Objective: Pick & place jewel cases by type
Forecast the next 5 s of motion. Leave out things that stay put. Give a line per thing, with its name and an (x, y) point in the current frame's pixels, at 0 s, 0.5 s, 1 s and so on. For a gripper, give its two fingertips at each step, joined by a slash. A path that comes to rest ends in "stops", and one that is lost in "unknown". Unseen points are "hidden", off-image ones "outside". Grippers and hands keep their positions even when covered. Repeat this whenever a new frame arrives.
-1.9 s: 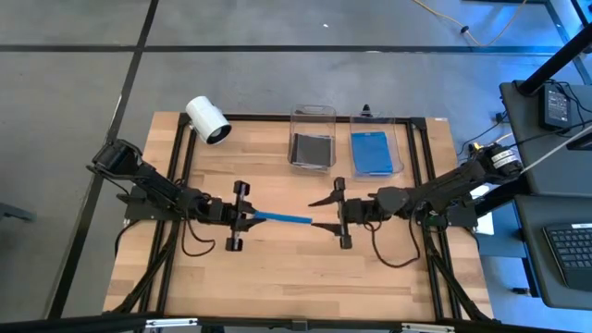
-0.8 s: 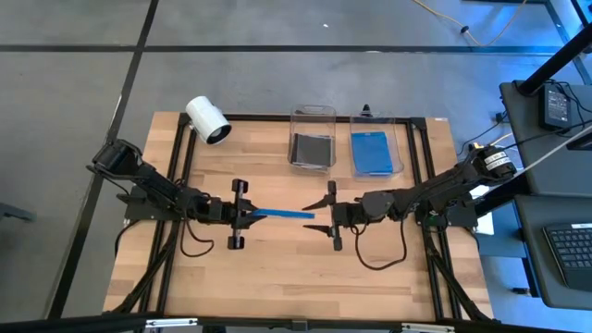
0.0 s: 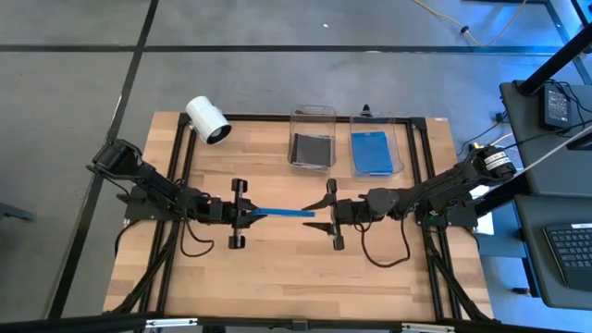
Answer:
blue jewel case: (284, 212) (284, 213) (284, 210) (283, 207) (286, 196) (331, 143) (374, 124) (379, 133) (371, 137) (371, 141) (371, 145)
robot's left gripper: (267, 211)/(267, 213) (267, 211)/(267, 214) (266, 208)/(266, 212) (258, 204)/(262, 219) (238, 202)/(244, 216) (229, 192)/(237, 204) (229, 192)/(237, 204) (231, 185)/(240, 196) stops
robot's right gripper: (303, 223)/(301, 210) (302, 217)/(302, 215) (302, 213)/(302, 210) (302, 212)/(302, 210) (304, 204)/(304, 201) (347, 159)/(348, 157) (387, 136)/(388, 135) (389, 137)/(390, 136) (381, 132)/(383, 132) stops

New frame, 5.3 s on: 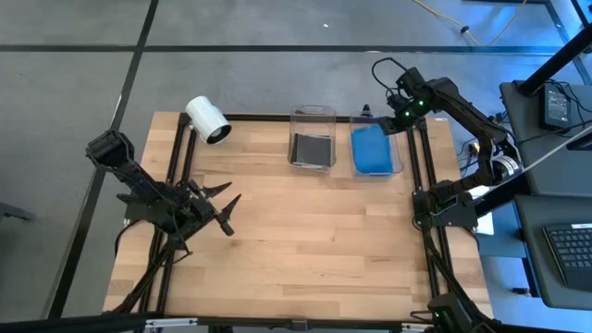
robot's left gripper: (232, 183)/(241, 194) (232, 184)/(241, 195) (259, 209)/(262, 223) (250, 166)/(256, 178) (234, 167)/(238, 177) stops
robot's right gripper: (384, 135)/(388, 134) (389, 123)/(394, 121) (366, 158)/(367, 153) (360, 169)/(362, 163) (366, 161)/(368, 155) (372, 163)/(374, 157) (378, 156)/(381, 151) stops

